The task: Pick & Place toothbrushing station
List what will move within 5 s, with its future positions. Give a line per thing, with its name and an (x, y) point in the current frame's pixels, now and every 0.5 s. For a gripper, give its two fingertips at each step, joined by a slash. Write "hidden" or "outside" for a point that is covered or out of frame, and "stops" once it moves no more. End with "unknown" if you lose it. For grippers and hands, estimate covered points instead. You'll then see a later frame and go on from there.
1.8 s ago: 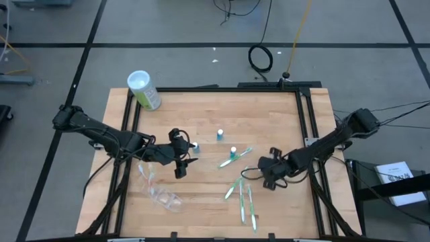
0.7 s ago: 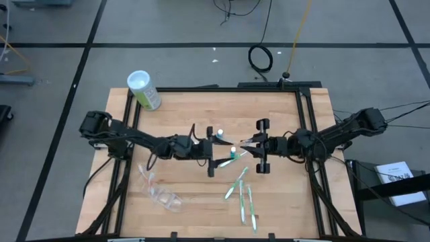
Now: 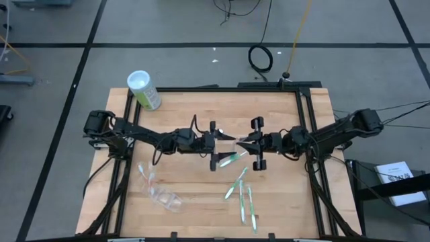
orange and white toothbrush: (239, 143) (236, 144) (233, 147) (214, 147) (198, 153) (204, 163) (208, 162) (207, 161) (207, 160) (207, 158) (208, 155)
robot's left gripper: (236, 139)/(236, 152) (236, 142)/(236, 154) (234, 150)/(234, 150) (200, 151)/(200, 152) (180, 162)/(180, 162) (184, 166)/(185, 167) (187, 164)/(187, 165) (187, 164)/(187, 164) (188, 163)/(188, 164) (190, 157)/(190, 158) (197, 151)/(197, 152)
robot's right gripper: (236, 142)/(236, 141) (238, 140)/(238, 139) (236, 145)/(236, 144) (230, 153)/(230, 150) (226, 154)/(226, 143) (218, 162)/(216, 150) (220, 168)/(218, 158) (217, 165)/(215, 158) (215, 160)/(215, 159) stops

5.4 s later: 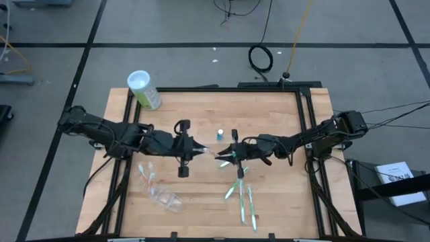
orange and white toothbrush: (211, 153) (213, 152) (216, 146) (217, 146) (218, 145) (215, 142) (194, 151) (166, 169) (149, 173) (150, 178) (149, 178)
robot's left gripper: (209, 149)/(209, 150) (211, 148)/(211, 153) (215, 136)/(217, 152) (216, 132)/(218, 150) (220, 128)/(222, 145) (221, 136)/(221, 139) (199, 142)/(199, 143) (172, 165)/(172, 166) (152, 171)/(152, 172) (152, 179)/(152, 179) (150, 174)/(150, 174)
robot's right gripper: (214, 156)/(214, 155) (214, 155)/(214, 154) (215, 150)/(215, 149) (217, 150)/(217, 149) (217, 150)/(217, 149) (216, 153)/(216, 148) (226, 159)/(225, 143) (244, 153)/(243, 137) (249, 146)/(249, 129) stops

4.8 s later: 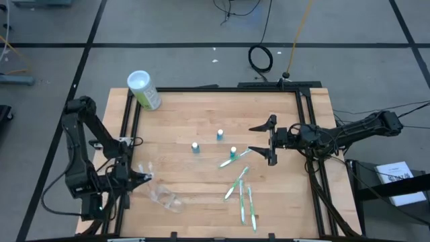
robot's left gripper: (151, 177)/(152, 177) (148, 172)/(148, 173) (151, 178)/(151, 179) (152, 179)/(152, 179) (154, 171)/(154, 172) (154, 169)/(155, 174) (151, 168)/(153, 182) (159, 152)/(164, 167) (197, 161)/(198, 179) (196, 137)/(202, 149) (195, 136)/(200, 147)

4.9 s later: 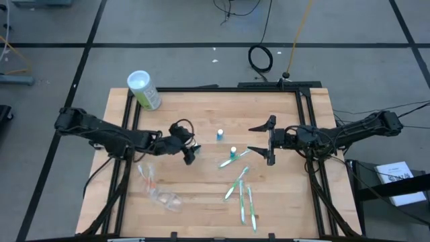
small blue bottle with white cap: (196, 147) (196, 147) (196, 149) (185, 159) (175, 169) (165, 179) (159, 194) (159, 197) stops
robot's left gripper: (195, 135)/(201, 145) (196, 140)/(200, 152) (197, 145)/(198, 150) (197, 144)/(198, 148) (188, 157)/(188, 162) (166, 175)/(167, 180) (159, 191)/(159, 196) (160, 194)/(160, 199) (162, 194)/(163, 199) stops

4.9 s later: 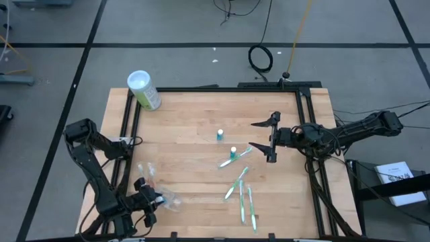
small teal bottle with white cap: (233, 153) (233, 153) (233, 153) (233, 153) (233, 153) (233, 153) (233, 152) (233, 152) (231, 151) (217, 156) (184, 174)
robot's left gripper: (162, 194)/(164, 200) (162, 192)/(164, 201) (172, 164)/(175, 174) (201, 125)/(209, 135) (229, 138)/(232, 149) (232, 143)/(235, 153) (232, 143)/(235, 153) (233, 145)/(235, 151) (233, 146)/(234, 150) (219, 150)/(220, 154) (181, 173)/(181, 177)

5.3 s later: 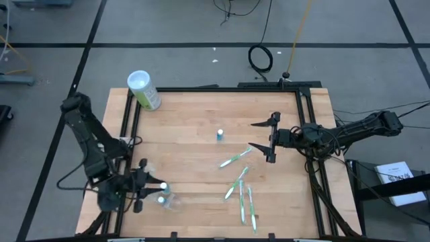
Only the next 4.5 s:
robot's left gripper: (165, 185)/(164, 189) (160, 183)/(160, 187) (162, 187)/(161, 191) (163, 186)/(162, 193) (162, 188)/(160, 197) (174, 155)/(175, 166) (212, 133)/(216, 145) (218, 127)/(223, 136) (219, 126)/(224, 135) (220, 128)/(223, 132)

